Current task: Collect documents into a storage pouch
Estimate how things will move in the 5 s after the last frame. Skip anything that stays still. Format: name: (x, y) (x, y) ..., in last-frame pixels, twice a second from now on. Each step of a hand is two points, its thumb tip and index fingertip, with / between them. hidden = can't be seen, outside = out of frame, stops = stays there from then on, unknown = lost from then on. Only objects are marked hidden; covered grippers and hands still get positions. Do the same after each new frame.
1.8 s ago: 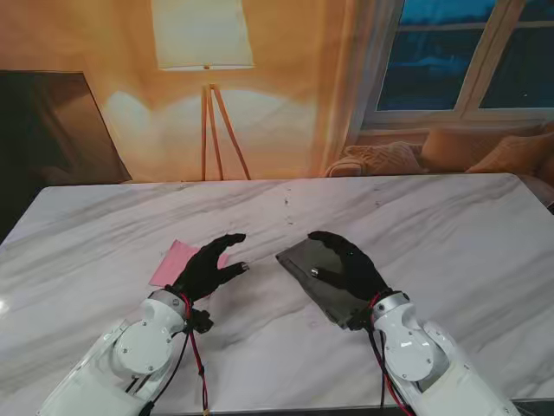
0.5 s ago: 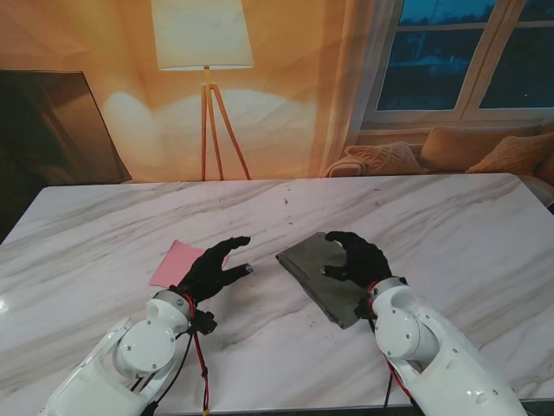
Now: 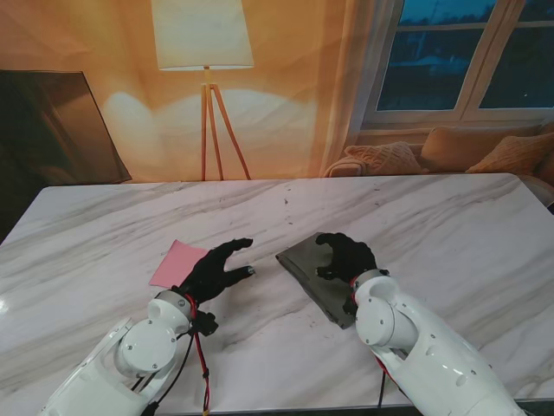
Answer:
grey zippered pouch: (333, 276) (333, 276) (333, 276) (334, 276) (335, 276) (338, 271) (340, 267) (329, 269) (312, 277) (301, 282) (299, 283)
left robot hand: (254, 270)/(252, 241) (254, 269)/(252, 241) (254, 269)/(252, 241) (255, 269)/(253, 242) (256, 269)/(253, 242) (256, 270)/(254, 243) (256, 270)/(253, 244) (251, 267)/(249, 241) (244, 264)/(243, 231) (243, 268)/(249, 235) (244, 272)/(255, 253)
right robot hand: (317, 272)/(317, 240) (313, 284)/(313, 249) (311, 293)/(310, 256) (312, 295)/(312, 257) (314, 293)/(312, 255) (319, 286)/(318, 251) (323, 276)/(324, 251) (319, 271)/(317, 255) (307, 276)/(302, 263) (298, 281)/(292, 270) (296, 283)/(289, 272)

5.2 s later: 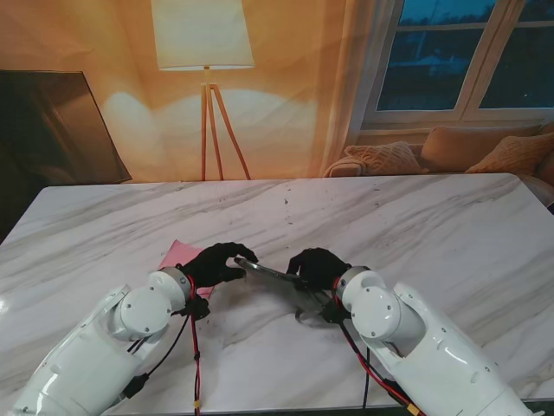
grey zippered pouch: (299, 283) (296, 285) (295, 283) (293, 280) (293, 275) (290, 276) (290, 271) (290, 271) (290, 269) (291, 269) (291, 263)
left robot hand: (245, 273)/(257, 261) (251, 270)/(256, 260) (253, 268)/(257, 258) (249, 266)/(255, 257) (248, 262)/(254, 253) (248, 261)/(254, 252) (245, 258)/(251, 250) (247, 258)/(252, 250) (247, 255)/(252, 246) (236, 245)/(240, 230) (224, 242)/(227, 225)
right robot hand: (295, 283)/(288, 272) (293, 278)/(289, 268) (308, 255)/(306, 244) (353, 263)/(351, 246) (354, 286)/(350, 259) (336, 293)/(326, 267) (337, 296)/(333, 268) (326, 288)/(330, 266) (325, 279)/(329, 263) (325, 275)/(330, 260) (326, 270)/(332, 257)

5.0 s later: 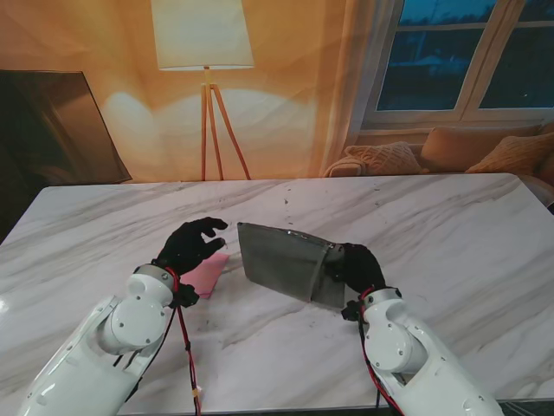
grey zippered pouch: (291, 263) (290, 263) (288, 265) (286, 267) (286, 267) (286, 267) (287, 268) (289, 270) (290, 274) stops
left robot hand: (224, 242)/(227, 225) (237, 250)/(239, 237) (272, 263)/(273, 253) (294, 276)/(294, 266) (304, 288)/(304, 276) (308, 295)/(308, 280) (297, 288)/(300, 273) (275, 270)/(280, 257) (245, 254)/(254, 244) (210, 244)/(218, 237) (185, 241)/(192, 236)

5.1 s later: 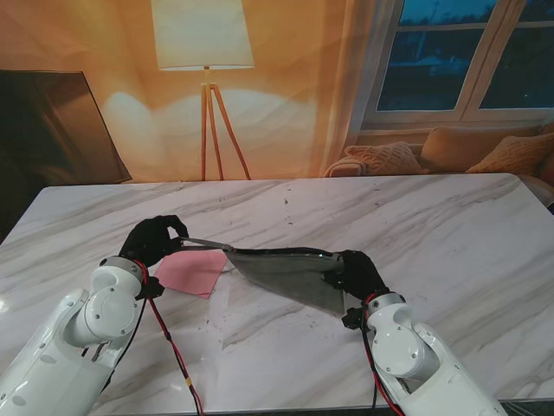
left robot hand: (182, 242)/(188, 237) (178, 244)/(184, 237) (198, 255)/(200, 234) (221, 260)/(223, 225) (240, 259)/(247, 237) (244, 255)/(253, 246) (248, 255)/(256, 246) (252, 257)/(259, 246) (253, 257)/(259, 247) (251, 258)/(257, 247) (247, 258)/(253, 247)
right robot hand: (323, 276)/(329, 260) (324, 275)/(330, 259) (324, 276)/(330, 260) (323, 277)/(329, 260) (322, 279)/(328, 261) (322, 281)/(327, 258) (326, 277)/(322, 251) (330, 274)/(321, 251) (331, 274)/(323, 256) (330, 277)/(325, 259) (329, 282)/(327, 261)

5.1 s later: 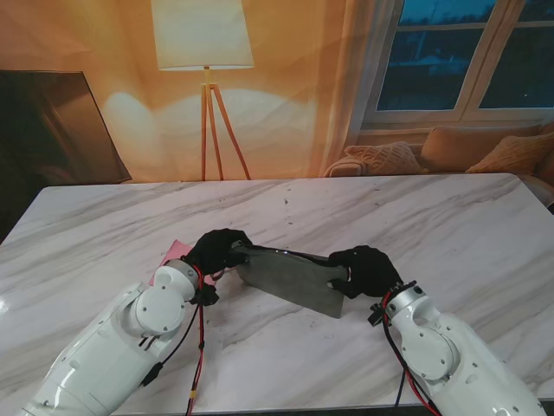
left robot hand: (247, 258)/(253, 247) (236, 251)/(242, 238) (210, 247)/(214, 228) (186, 249)/(188, 225) (178, 253)/(178, 229) (184, 256)/(181, 233) (185, 257)/(180, 237) (181, 260)/(176, 245) (171, 265)/(171, 250) (173, 263)/(171, 248) (166, 252)/(167, 239)

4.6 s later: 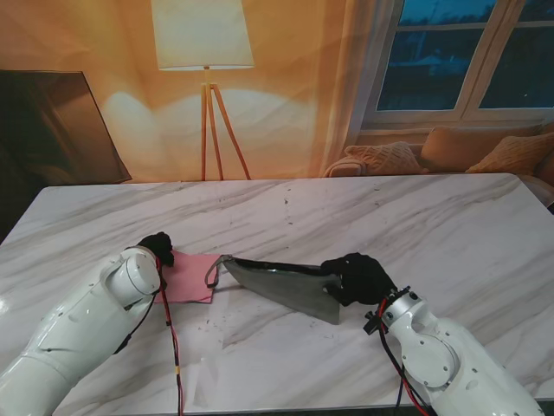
pink square sheet: (185, 276) (178, 266) (170, 255) (183, 234) (196, 213) (211, 201) (239, 215) (266, 230) (268, 231) (266, 228) (275, 234)
left robot hand: (172, 263)/(171, 248) (164, 249)/(165, 236) (157, 236)/(158, 224) (169, 214)/(170, 202) (181, 192)/(181, 180) (196, 178)/(194, 166) (221, 191)/(217, 178) (246, 204)/(240, 191) (249, 205)/(243, 193) (250, 204)/(244, 192) (258, 209)/(254, 198)

